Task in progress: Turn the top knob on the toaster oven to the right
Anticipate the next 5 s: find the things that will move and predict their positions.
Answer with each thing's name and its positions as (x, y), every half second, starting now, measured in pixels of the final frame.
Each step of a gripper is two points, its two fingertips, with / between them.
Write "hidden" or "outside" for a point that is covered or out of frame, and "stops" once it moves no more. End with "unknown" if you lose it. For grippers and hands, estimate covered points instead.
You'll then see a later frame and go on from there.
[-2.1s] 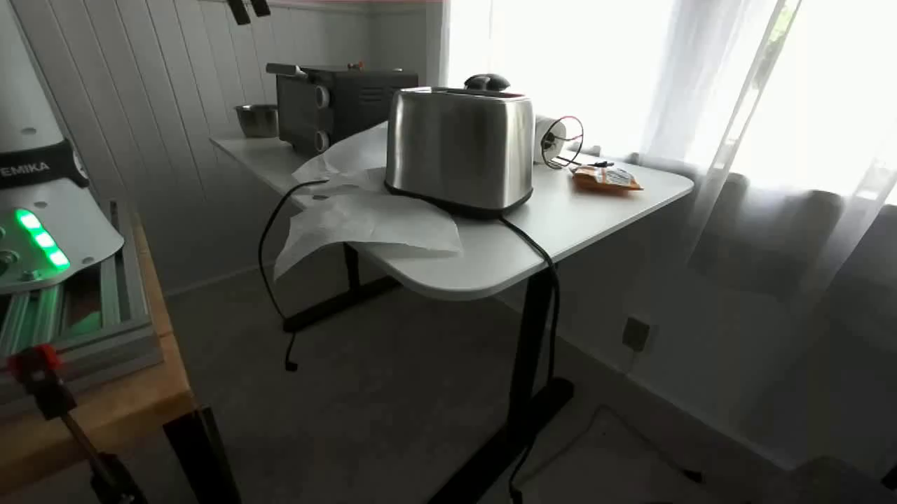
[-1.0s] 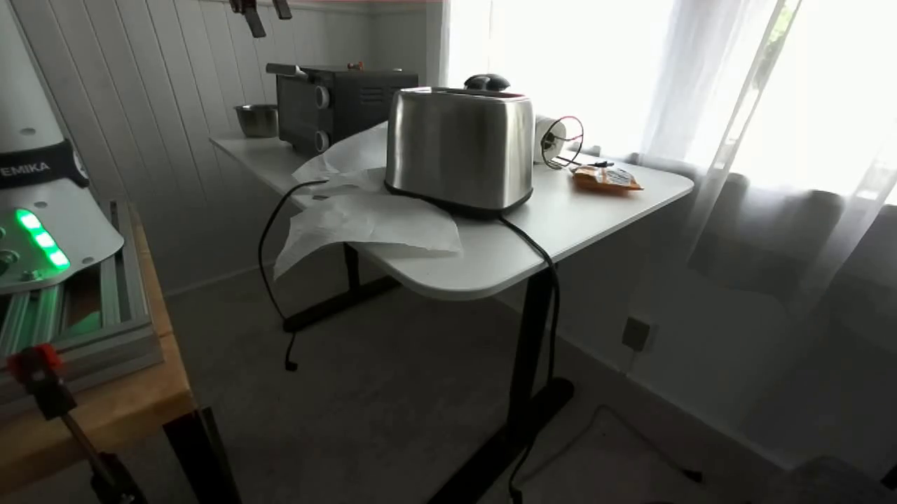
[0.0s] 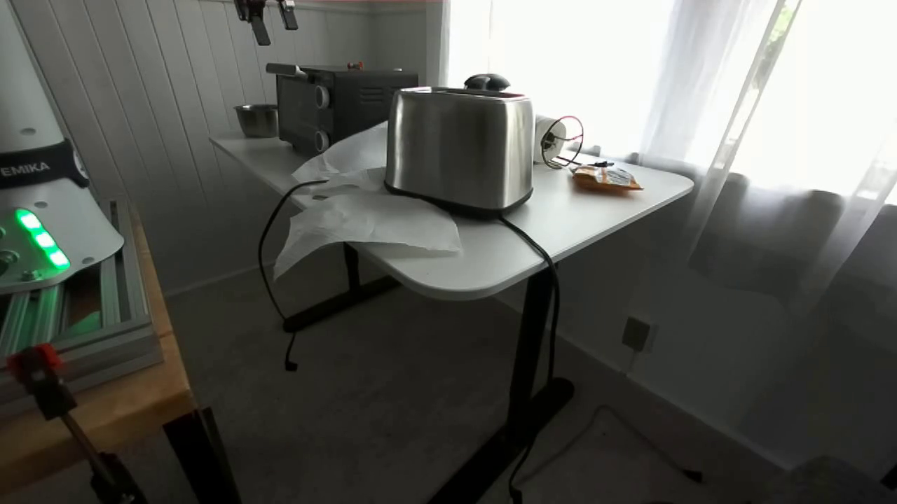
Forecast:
gripper: (292, 28)/(268, 43) (292, 36)/(267, 51) (312, 59)/(284, 75) (322, 82)/(295, 95) (326, 92)/(307, 100) (328, 93)/(314, 100) (328, 94)/(312, 101) (329, 96)/(309, 105) (330, 101)/(318, 106) (329, 102)/(318, 105) (325, 113)/(318, 110)

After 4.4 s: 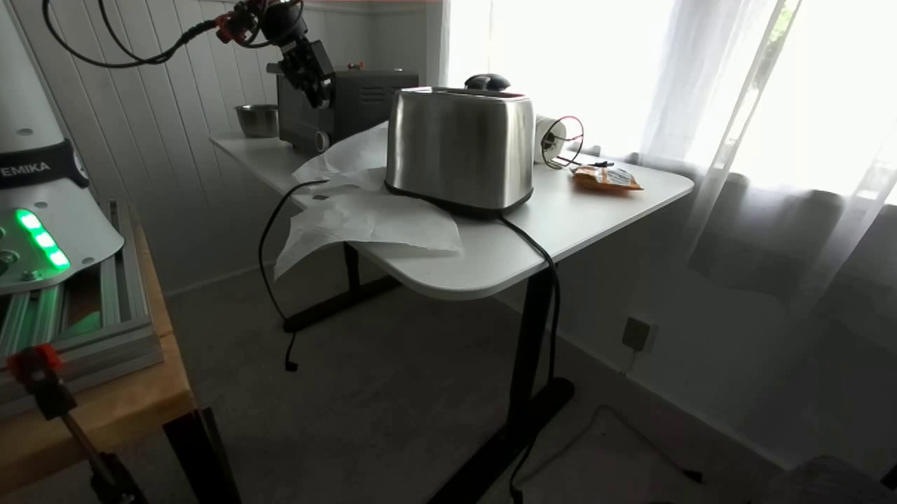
gripper: (329, 101)/(318, 105) (326, 109)/(318, 108) (324, 120)/(318, 116) (321, 106)/(311, 105) (328, 88)/(315, 90) (329, 92)/(314, 94) (334, 97)/(317, 100) (332, 92)/(316, 97) (327, 99)/(315, 102) stops

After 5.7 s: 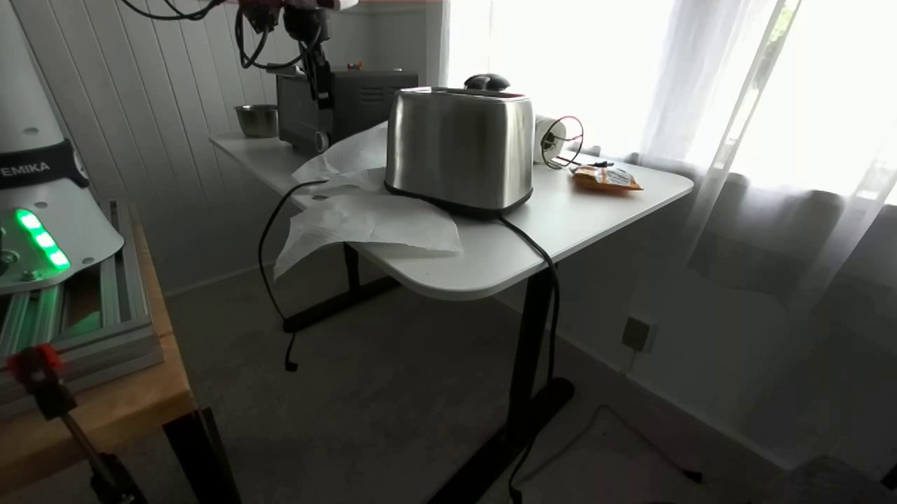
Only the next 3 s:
gripper: (323, 108)/(318, 100) (322, 110)/(318, 98) (321, 110)/(317, 97) (311, 127)/(308, 105) (304, 141)/(296, 120) (298, 121)/(281, 109) (301, 79)/(279, 76)

